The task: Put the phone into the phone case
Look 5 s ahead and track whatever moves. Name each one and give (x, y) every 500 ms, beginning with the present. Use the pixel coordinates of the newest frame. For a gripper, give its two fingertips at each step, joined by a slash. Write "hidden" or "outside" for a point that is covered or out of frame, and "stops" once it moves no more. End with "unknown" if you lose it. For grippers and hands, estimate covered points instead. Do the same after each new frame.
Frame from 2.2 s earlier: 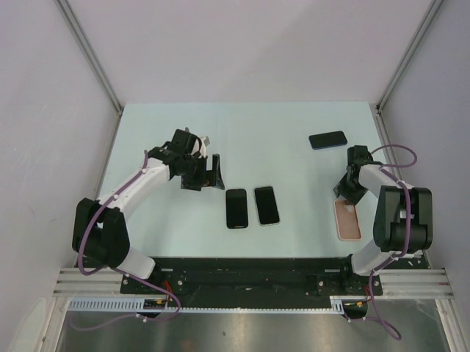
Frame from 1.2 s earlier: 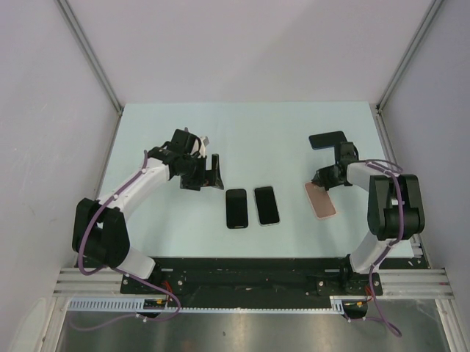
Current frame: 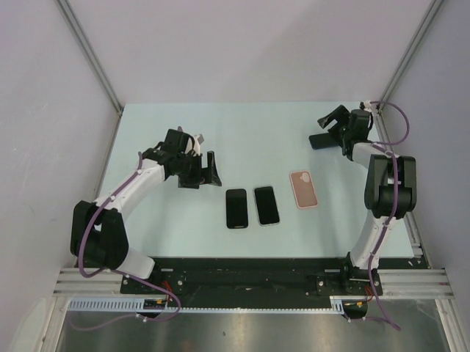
black phone with blue edge: (328, 140) (328, 140) (328, 140) (326, 146) (324, 152) (325, 158) (329, 163) stops
robot's right gripper: (319, 121)/(332, 134) (316, 106)/(331, 114) (311, 122)/(326, 130) (308, 131)/(324, 137) (298, 141)/(313, 143) (292, 146)/(306, 149) (307, 158)/(323, 162) (324, 152)/(346, 161) (324, 158)/(344, 167) (325, 157)/(342, 165) (323, 159)/(339, 165)

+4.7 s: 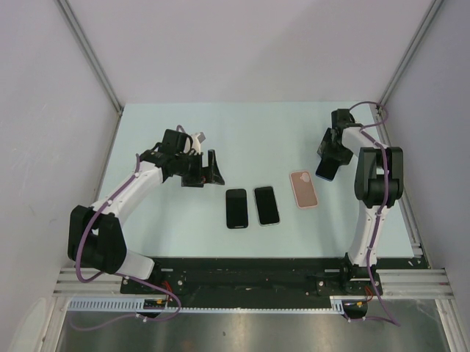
black phone with blue edge: (330, 164) (329, 168) (317, 173) (305, 179) (305, 182) (303, 186) (303, 188) (304, 188) (304, 188) (299, 187) (294, 187)
robot's left gripper: (203, 185)/(223, 182) (205, 185)/(224, 183) (205, 186)/(224, 183) (205, 185)/(224, 183) (205, 185)/(224, 182) (205, 185)/(223, 182) (205, 184)/(223, 182) (205, 184)/(223, 182) (208, 180)/(227, 178) (240, 166)/(257, 162) (268, 175)/(281, 172)
robot's right gripper: (324, 158)/(340, 164) (322, 163)/(338, 168) (316, 166)/(332, 171) (295, 174)/(312, 175) (296, 178)/(314, 177) (294, 183)/(311, 180) (293, 185)/(312, 183) (295, 185)/(316, 183) (295, 185)/(314, 187) (291, 181)/(304, 184) (294, 181)/(309, 189)

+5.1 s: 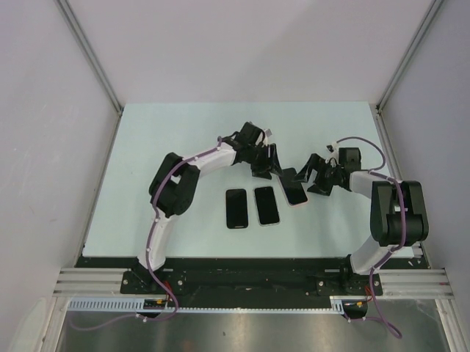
pink phone case: (293, 186) (293, 187) (293, 188) (293, 188) (293, 188) (292, 187) (286, 172) (278, 161) (272, 161) (271, 165) (268, 171)
black phone with blue edge: (293, 186) (293, 186) (293, 187) (293, 188) (293, 188) (292, 186) (286, 171) (278, 160) (272, 160) (271, 164) (268, 171)
robot's left gripper: (271, 177)/(282, 174) (278, 178)/(283, 176) (281, 178)/(284, 177) (282, 179)/(285, 178) (283, 181)/(286, 179) (283, 182)/(287, 180) (255, 161)/(267, 155) (254, 171)/(261, 166) (263, 167)/(266, 164) (265, 171)/(265, 171) (258, 172)/(261, 168)
robot's right gripper: (294, 180)/(308, 189) (295, 178)/(306, 188) (293, 175)/(299, 186) (294, 177)/(298, 185) (293, 179)/(297, 185) (294, 182)/(294, 183) (289, 168)/(289, 169) (279, 151)/(279, 151) (273, 153)/(273, 154) (273, 155)/(272, 158) (269, 164)/(269, 164)

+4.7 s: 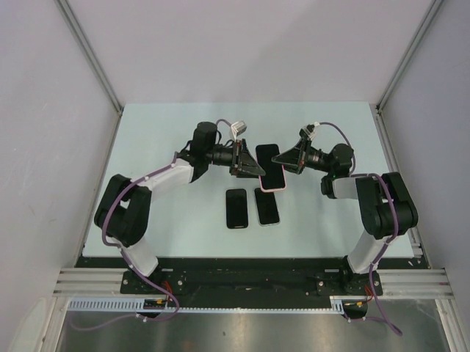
pink phone case: (270, 168) (267, 174) (265, 180) (262, 187) (261, 189) (261, 190) (259, 191) (251, 191) (226, 190) (211, 202) (208, 205)
black phone with blue edge: (270, 167) (267, 174) (265, 180) (262, 187) (261, 189) (261, 190) (259, 191) (251, 191) (226, 190) (212, 202) (208, 205)
robot's left gripper: (263, 175)/(265, 173) (257, 164)/(258, 162) (255, 168)/(255, 168) (254, 174)/(254, 174) (253, 176)/(253, 175) (253, 176)/(253, 176) (254, 177)/(254, 176) (251, 178)/(251, 178) (216, 177)/(217, 176) (207, 190)/(207, 190) (195, 196)/(202, 194)
robot's right gripper: (271, 160)/(271, 160) (267, 166)/(267, 167) (266, 168)/(265, 171) (266, 167)/(265, 169) (266, 167)/(266, 167) (267, 166)/(266, 167) (266, 171)/(266, 171) (266, 171)/(271, 171) (285, 163)/(296, 162) (280, 169)/(292, 167) (281, 170)/(295, 168)

